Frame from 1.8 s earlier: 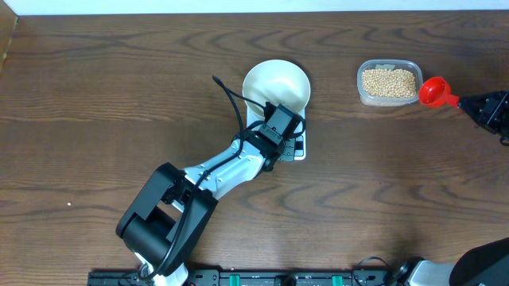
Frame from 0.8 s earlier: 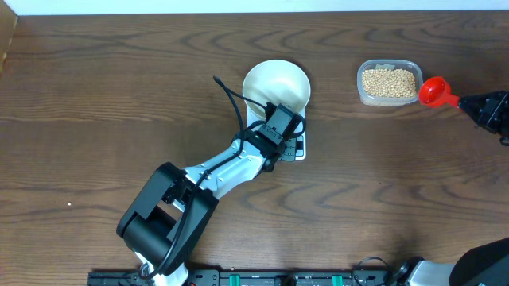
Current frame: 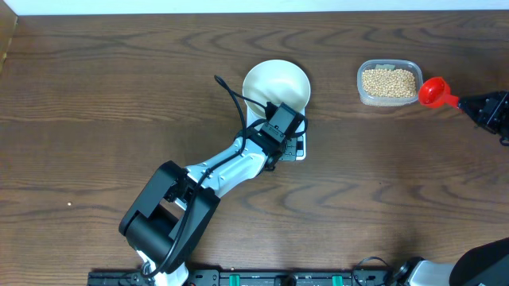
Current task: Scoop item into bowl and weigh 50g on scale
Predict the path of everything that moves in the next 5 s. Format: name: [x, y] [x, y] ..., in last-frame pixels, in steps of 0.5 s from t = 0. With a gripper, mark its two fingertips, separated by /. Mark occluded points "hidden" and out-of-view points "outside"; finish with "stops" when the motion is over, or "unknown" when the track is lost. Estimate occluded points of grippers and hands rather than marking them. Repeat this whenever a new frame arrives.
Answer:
red measuring scoop: [437, 93] [437, 93] [437, 94] [437, 94] [437, 88] [440, 60] [442, 44] [445, 38] [448, 31] [429, 59] [425, 66]
robot's left gripper: [280, 145]/[281, 145] [279, 143]/[281, 143] [278, 144]/[279, 144] [277, 145]/[278, 145] [257, 140]/[258, 140] [175, 92]/[176, 91] [97, 71]/[98, 70] [113, 66]/[114, 65] [225, 106]/[226, 106] [268, 136]/[269, 136] [281, 141]/[282, 141]
robot's right gripper: [462, 101]/[462, 101] [461, 102]/[461, 102] [461, 102]/[461, 102] [461, 102]/[461, 102] [461, 101]/[461, 101] [470, 79]/[470, 79] [485, 30]/[485, 30] [492, 29]/[492, 29] [468, 43]/[468, 43] [448, 72]/[448, 72] [446, 75]/[446, 75]

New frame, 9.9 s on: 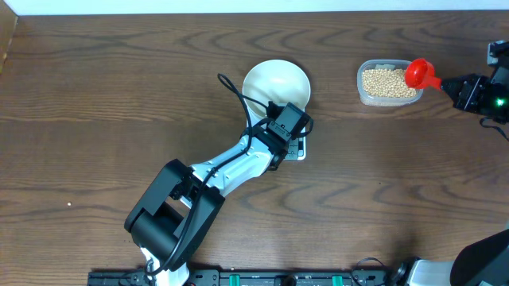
red measuring scoop: [422, 75] [422, 75] [422, 75] [422, 75] [423, 72] [440, 55] [486, 18] [498, 26] [456, 39] [436, 35] [438, 32]
robot's left gripper: [278, 145]/[279, 145] [277, 145]/[279, 145] [279, 145]/[280, 145] [279, 144]/[280, 144] [264, 123]/[265, 123] [166, 92]/[168, 91] [96, 97]/[98, 95] [87, 81]/[90, 77] [122, 70]/[127, 65] [207, 103]/[216, 105] [207, 125]/[240, 137]
robot's right gripper: [443, 83]/[443, 83] [443, 83]/[443, 83] [443, 83]/[443, 83] [443, 83]/[443, 83] [443, 83]/[443, 83] [453, 66]/[453, 66] [505, 32]/[505, 32] outside [464, 55]/[464, 55] [452, 41]/[452, 41] [455, 39]/[455, 39]

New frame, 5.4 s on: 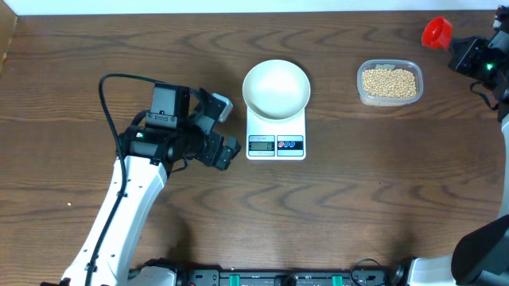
red measuring scoop: [437, 34] [437, 37] [437, 38] [435, 43] [435, 44] [435, 44] [435, 44] [435, 44] [435, 44] [434, 46] [432, 51]
robot's left gripper: [206, 130]/[238, 148] [202, 115]/[232, 139] [194, 118]/[224, 149] [210, 108]/[232, 142] [210, 103]/[235, 135] stops

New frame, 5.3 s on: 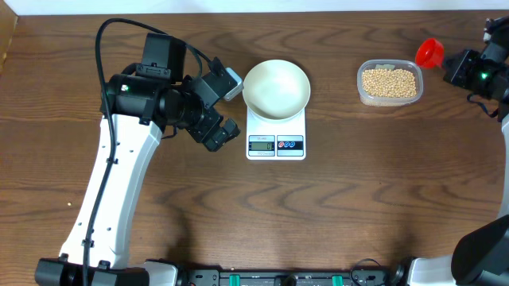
red measuring scoop: [430, 55] [425, 60] [420, 65] [418, 68] [416, 70] [406, 79] [406, 80] hidden hidden hidden [396, 85]
robot's right gripper: [446, 61]/[446, 61] [434, 66]/[434, 66] [426, 70]/[426, 70] [427, 72]/[427, 72] [425, 72]/[425, 72] [416, 79]/[416, 79] [413, 78]/[413, 78] [417, 79]/[417, 79] [407, 83]/[407, 83] [394, 87]/[394, 87] [407, 87]/[407, 87]

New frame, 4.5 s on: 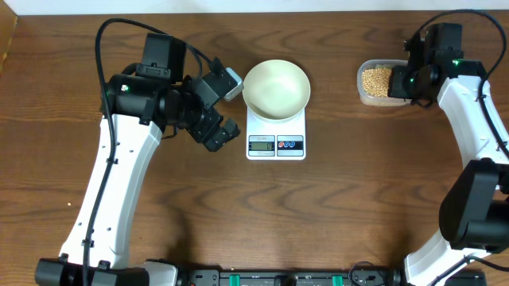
red measuring scoop: hidden [396, 85] [393, 84] [392, 84] [394, 84] [394, 85] [392, 84] [390, 84] [398, 83] [401, 78] [410, 68]
robot's right gripper: [394, 87]/[394, 87] [407, 87]/[407, 87] [403, 89]/[403, 89] [403, 85]/[403, 85] [412, 86]/[412, 86] [413, 91]/[413, 91] [407, 90]/[407, 90] [404, 89]/[404, 89] [421, 88]/[421, 88] [425, 85]/[425, 85] [437, 80]/[437, 80]

